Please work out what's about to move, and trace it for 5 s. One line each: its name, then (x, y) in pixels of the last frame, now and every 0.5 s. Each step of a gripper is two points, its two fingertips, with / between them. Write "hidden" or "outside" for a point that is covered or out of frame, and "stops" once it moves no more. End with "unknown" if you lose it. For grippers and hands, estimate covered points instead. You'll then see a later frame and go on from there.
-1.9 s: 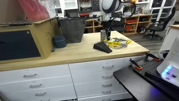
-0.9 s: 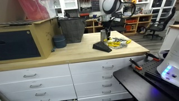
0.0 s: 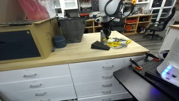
yellow T-handle hex key: (107, 41) (99, 51) (95, 56) stops
gripper: (107, 39)/(107, 39) (105, 39)/(109, 41) (106, 39)/(110, 41) (109, 41)/(112, 43) (104, 42)/(107, 44) (103, 44)/(106, 47) (106, 43)/(109, 46) (110, 43)/(111, 45) (110, 46)/(110, 46) (109, 47)/(109, 47) (105, 47)/(105, 47)

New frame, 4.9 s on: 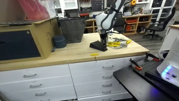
black wedge-shaped tool stand: (98, 46) (96, 46) stops
gripper: (106, 47)/(106, 47) (102, 46)/(102, 46) (100, 46)/(100, 46) (100, 44)/(100, 47) (98, 45)/(99, 48) (97, 46)/(99, 50) (97, 47)/(99, 50) (98, 50)/(99, 51) (98, 51)/(99, 52) (98, 52)/(100, 53) (99, 53)/(99, 53)

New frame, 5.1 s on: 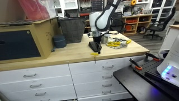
gripper: (99, 53)/(99, 53) (99, 53)/(99, 53) (99, 52)/(99, 52) (99, 51)/(99, 52) (99, 48)/(100, 51) (98, 48)/(101, 52) (97, 49)/(100, 53) (96, 50)/(100, 54) (95, 51)/(99, 55) (94, 51)/(98, 56) (94, 54)/(96, 56)

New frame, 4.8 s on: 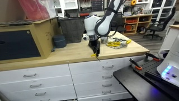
yellow T-handle hex key: (96, 56) (95, 56) (98, 47) (101, 38) (102, 25) (104, 16) (105, 21) (105, 26) (105, 30) (105, 32) (105, 32)
gripper: (95, 53)/(97, 56) (95, 54)/(95, 55) (97, 49)/(97, 50) (101, 36)/(101, 37) (103, 21)/(102, 22) (106, 13)/(106, 14) (106, 20)/(105, 21) (107, 24)/(106, 26) (107, 28)/(107, 30) (105, 27)/(105, 31) (106, 25)/(105, 31)

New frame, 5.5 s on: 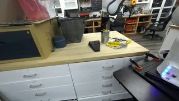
yellow T-handle hex key: (105, 32) (105, 32) (105, 32) (105, 32) (105, 32) (105, 32) (105, 32) (105, 29) (104, 25) (102, 21) (101, 22)
gripper: (104, 29)/(102, 32) (106, 25)/(104, 27) (109, 25)/(106, 26) (108, 28)/(105, 29) (107, 29)/(105, 30) (105, 30)/(104, 31) (105, 30)/(104, 31) (105, 29)/(105, 29) (105, 21)/(104, 22) (102, 17)/(101, 17) (101, 20)/(101, 20)

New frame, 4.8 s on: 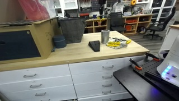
yellow T-handle hex key: (101, 20) (101, 25) (98, 33) (99, 34) (99, 34) (98, 35) (96, 37) (96, 38) stops
gripper: (101, 18)/(101, 18) (101, 23)/(101, 23) (99, 30)/(99, 30) (99, 32)/(99, 32) (99, 32)/(99, 32) (99, 32)/(99, 32) (97, 34)/(96, 34) (95, 36)/(95, 36) stops

